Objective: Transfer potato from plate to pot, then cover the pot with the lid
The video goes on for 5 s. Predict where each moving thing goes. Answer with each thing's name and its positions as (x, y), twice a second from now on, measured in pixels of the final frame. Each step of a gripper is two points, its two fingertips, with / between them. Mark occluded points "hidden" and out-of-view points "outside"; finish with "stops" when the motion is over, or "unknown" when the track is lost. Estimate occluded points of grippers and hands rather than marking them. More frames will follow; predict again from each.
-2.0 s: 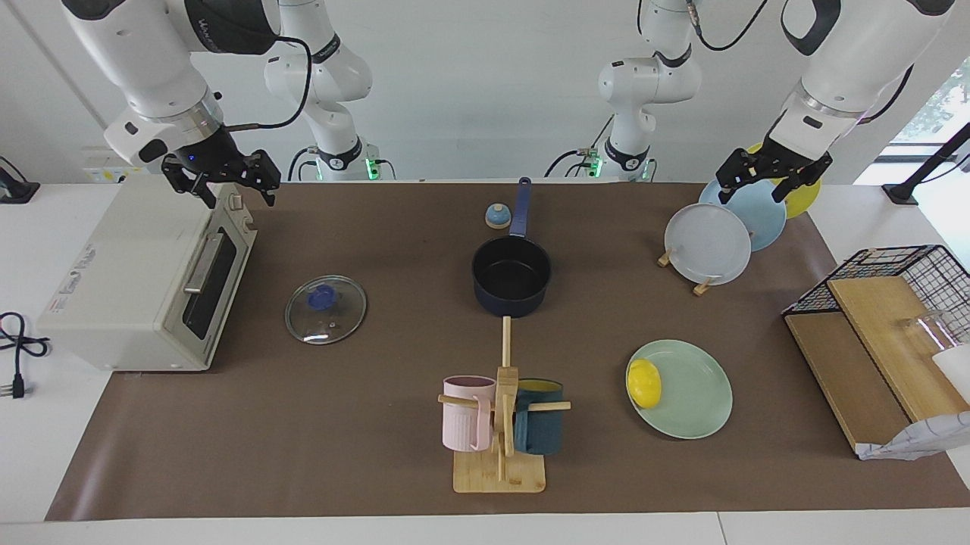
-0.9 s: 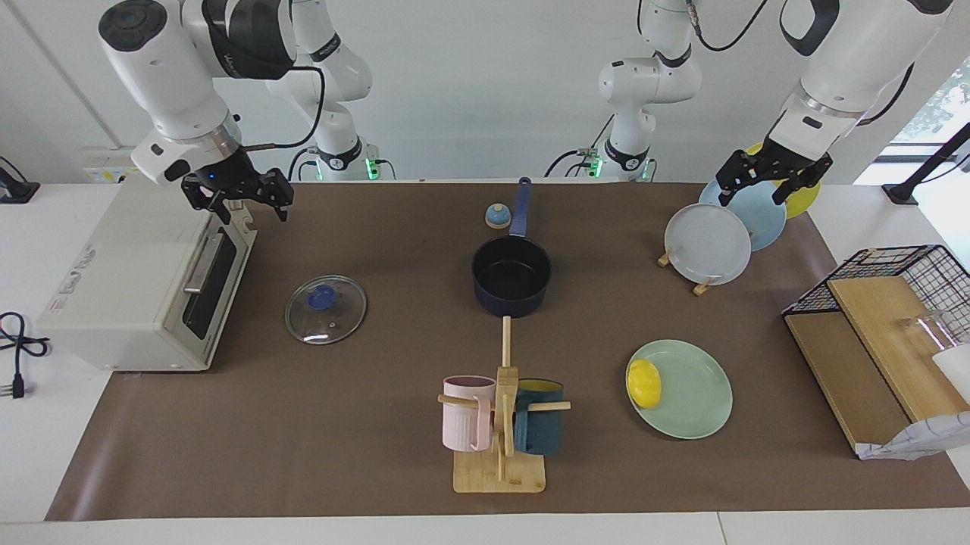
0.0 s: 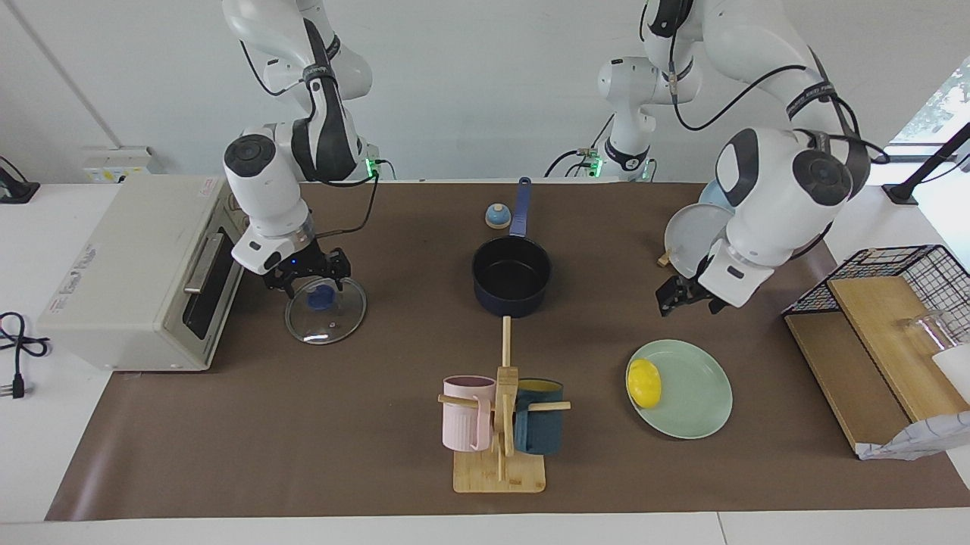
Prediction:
yellow potato: (644, 383) (644, 383) (644, 383) (646, 386) (656, 384) (652, 327) (584, 272) (515, 263) (510, 269) stops
glass lid with blue knob: (326, 309) (326, 309) (326, 309) (327, 309) (330, 307) (351, 295) (367, 283) (367, 280) (368, 280) (369, 280) (376, 279)
robot's left gripper: (665, 314)/(710, 312) (640, 371)/(681, 365) (633, 385)/(674, 379) (632, 387)/(672, 381) (640, 387)/(666, 384) (661, 353)/(688, 349) (546, 263)/(573, 260) (501, 271)/(525, 269) (493, 273)/(517, 272) (492, 276)/(515, 275) (498, 279)/(537, 278)
robot's right gripper: (294, 297)/(339, 290) (303, 304)/(345, 296) (303, 304)/(345, 294) (307, 304)/(342, 296) (311, 305)/(339, 297) (331, 291)/(362, 283) (346, 272)/(379, 264) stops

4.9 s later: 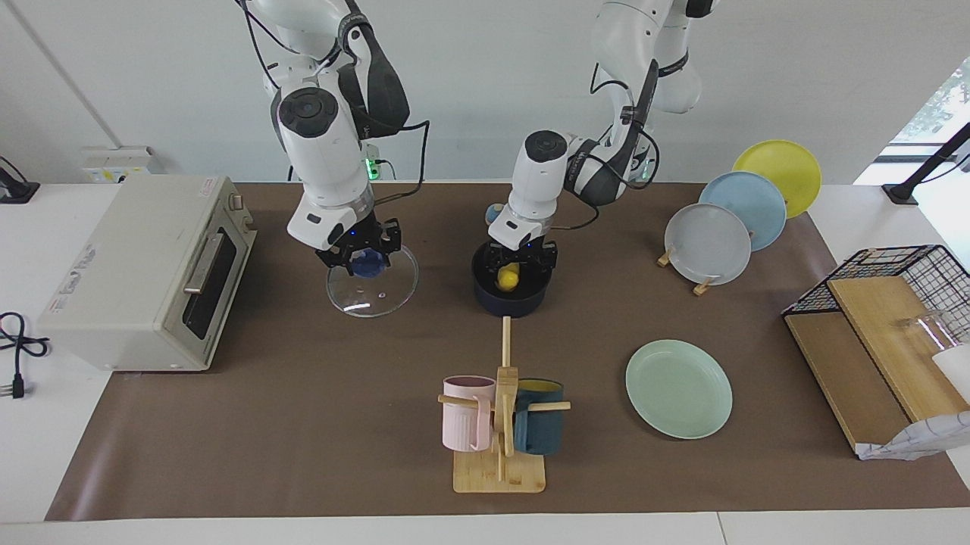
glass lid with blue knob: (371, 280) (404, 273) (499, 258) (510, 259) stops
robot's left gripper: (495, 278)/(531, 278) (571, 260)/(615, 259) (706, 234)/(753, 235) (724, 228)/(773, 229) (738, 220)/(788, 221) (738, 207)/(789, 207) stops
robot's right gripper: (353, 272)/(385, 264) (383, 266)/(415, 259) (483, 248)/(514, 244) (497, 252)/(526, 250) (500, 251)/(529, 250) (498, 254)/(527, 253) stops

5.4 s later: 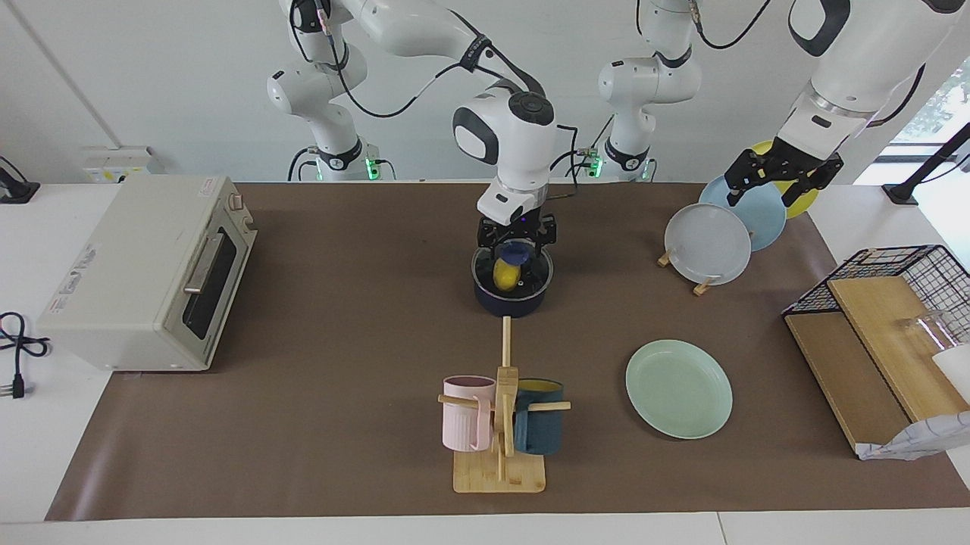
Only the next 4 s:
robot's right gripper: (493, 258)/(535, 256) (456, 256)/(501, 255) (354, 228)/(406, 232) (274, 206)/(328, 209) (249, 205)/(304, 209) (226, 206)/(281, 210) (222, 205)/(275, 209) (218, 205)/(271, 209) (212, 205)/(265, 208)

